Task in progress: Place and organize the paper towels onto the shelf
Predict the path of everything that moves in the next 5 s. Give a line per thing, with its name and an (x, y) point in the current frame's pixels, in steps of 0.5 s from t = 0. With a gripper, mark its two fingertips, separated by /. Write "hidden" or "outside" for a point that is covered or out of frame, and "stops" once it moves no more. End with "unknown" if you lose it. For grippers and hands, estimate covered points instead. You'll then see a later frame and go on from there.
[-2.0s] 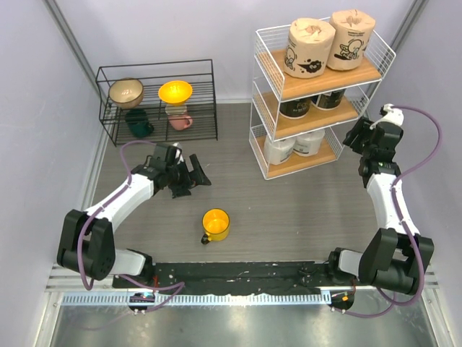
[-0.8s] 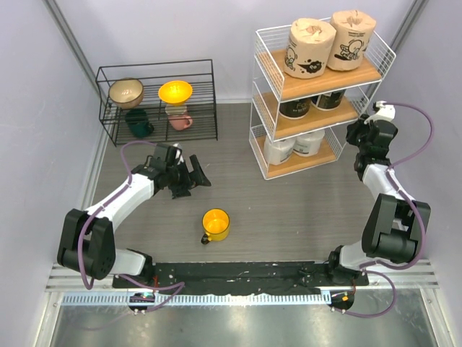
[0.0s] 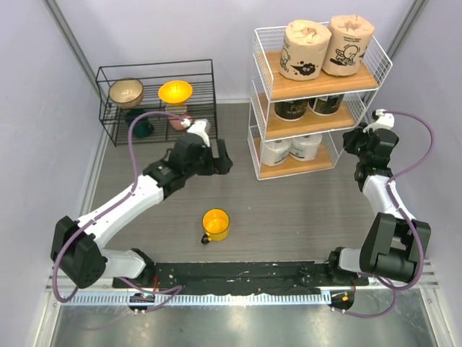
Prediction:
white wire shelf with wooden boards: (313, 102) (312, 102) (311, 103) (310, 103) (301, 104) (285, 110) (283, 118) (281, 123) stops
tan roll with black blob print: (304, 50) (301, 50) (300, 51) (298, 51) (287, 52) (269, 60) (266, 68) (264, 76) stops
tan roll with cartoon figure print: (346, 45) (344, 48) (344, 49) (342, 50) (331, 51) (313, 58) (311, 68) (311, 76) stops
black wrapped roll: (292, 102) (289, 102) (289, 103) (287, 103) (278, 104) (263, 112) (260, 121) (258, 128) stops
black wrapped roll: (327, 97) (325, 100) (325, 100) (324, 101) (315, 102) (300, 110) (298, 120) (297, 127) stops
white wrapped roll: (276, 147) (274, 146) (274, 146) (272, 146) (264, 148) (250, 155) (248, 164) (246, 170) stops
white wrapped roll: (306, 143) (304, 145) (303, 146) (302, 146) (294, 148) (282, 155) (280, 164) (278, 170) stops
robot's left gripper: (209, 163)/(231, 163) (235, 168)/(259, 176) (242, 155)/(261, 161) (250, 155)/(255, 156) (246, 158)/(246, 158) (227, 166)/(228, 166) (222, 175)/(222, 175) (213, 177)/(226, 179) (206, 175)/(228, 177) (204, 175)/(227, 179) (197, 177)/(223, 181)
robot's right gripper: (345, 134)/(347, 135) (341, 140)/(344, 140) (340, 141)/(343, 141) (339, 142)/(342, 142) (331, 143)/(334, 144) (314, 154)/(317, 154) (312, 167)/(315, 167) (312, 168)/(316, 169) (307, 171)/(323, 175) (322, 158)/(340, 162) (357, 122)/(377, 128)

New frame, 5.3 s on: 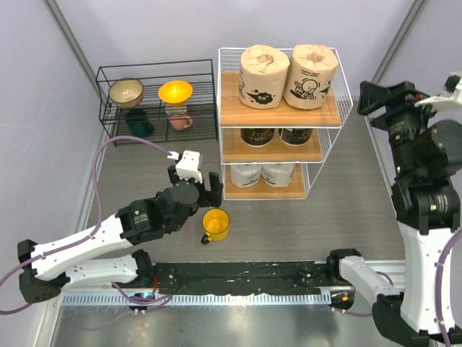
robot's left gripper: (197, 178)/(222, 183) (196, 179)/(221, 184) (192, 178)/(218, 182) (193, 178)/(218, 182) (192, 179)/(218, 183) (192, 180)/(218, 184) (190, 181)/(216, 185) (188, 182)/(214, 186) stops
robot's right gripper: (363, 81)/(384, 90) (351, 49)/(372, 58) (342, 48)/(363, 56) (332, 53)/(352, 58) (353, 60)/(374, 68) (371, 92)/(390, 106) (370, 105)/(388, 119) (337, 111)/(353, 118) (328, 111)/(341, 115) (326, 106)/(338, 108) (323, 108)/(334, 109)

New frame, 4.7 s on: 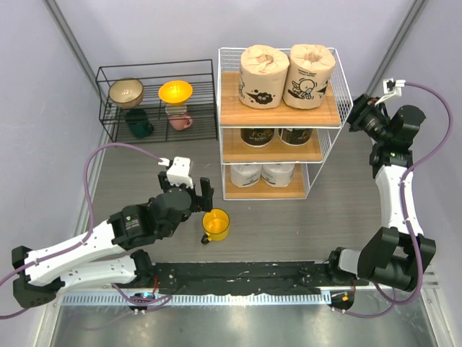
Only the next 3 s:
robot's left gripper: (187, 183)/(213, 188) (187, 183)/(213, 188) (186, 184)/(212, 188) (184, 184)/(210, 188) (181, 185)/(209, 188) (182, 183)/(211, 187) (176, 182)/(205, 185)
robot's right gripper: (325, 108)/(336, 109) (319, 108)/(330, 109) (310, 112)/(322, 113) (312, 110)/(325, 112) (344, 104)/(359, 111) (366, 119)/(384, 136) (368, 129)/(386, 148)

